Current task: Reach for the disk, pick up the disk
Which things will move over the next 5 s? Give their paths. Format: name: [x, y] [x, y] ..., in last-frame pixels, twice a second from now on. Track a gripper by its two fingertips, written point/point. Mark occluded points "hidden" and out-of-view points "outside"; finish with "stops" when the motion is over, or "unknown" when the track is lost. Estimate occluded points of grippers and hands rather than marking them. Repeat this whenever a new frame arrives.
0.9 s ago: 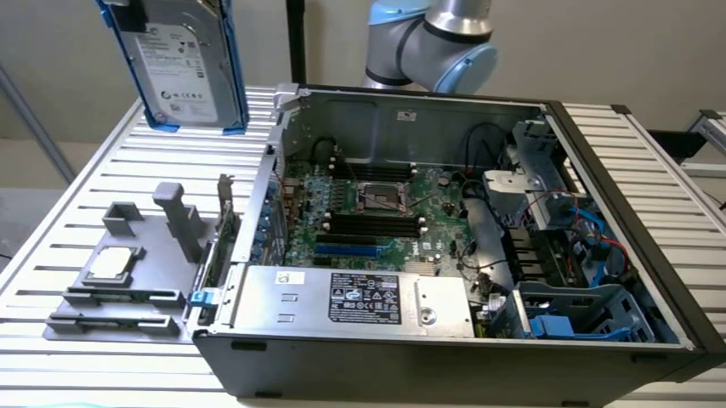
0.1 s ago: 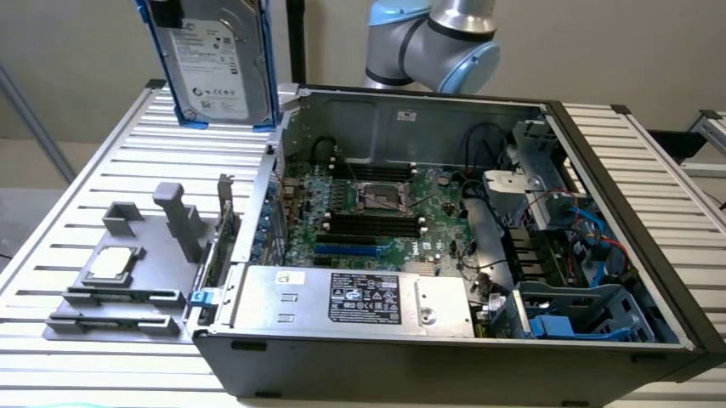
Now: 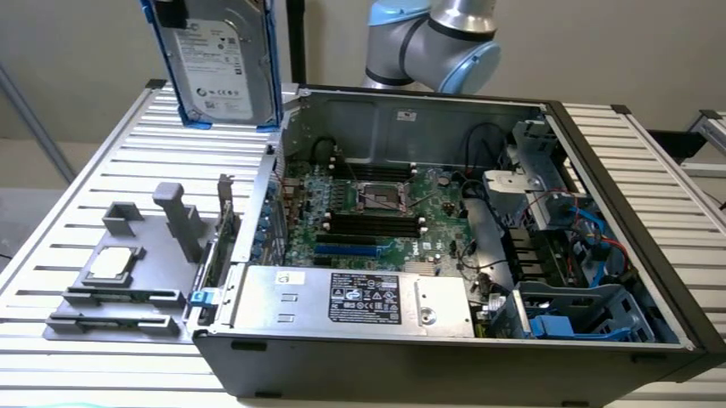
hard drive in blue caddy: [217, 46] [237, 52] [254, 58] [269, 65] [288, 72] [308, 79] [329, 86] [354, 93] [378, 100] [403, 107] [428, 114]
black robot gripper: [174, 27]/[176, 20] [194, 32]/[196, 25] [213, 37]/[216, 31] [230, 43]/[233, 36] [250, 50]/[252, 43] [270, 56]/[272, 49] [292, 63]/[293, 56] [317, 71]/[317, 63] [342, 79]/[342, 70] [367, 87]/[367, 78] [393, 94]/[392, 85]

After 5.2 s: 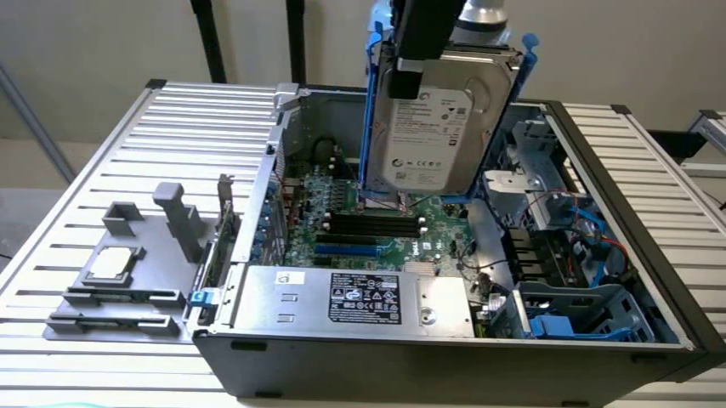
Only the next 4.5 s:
hard drive in blue caddy: [438, 117] [463, 126] [489, 134] [514, 143] [541, 152] [568, 162] [594, 173] [620, 182] [647, 190] [674, 198]
black robot gripper: [403, 97]/[402, 88] [430, 107]/[428, 98] [457, 117]/[455, 107] [484, 127]/[481, 117] [510, 137]/[506, 127] [535, 150]/[530, 138] [565, 162]/[558, 150] [595, 172]/[588, 160] [628, 179]/[619, 167] [662, 186]/[651, 174]

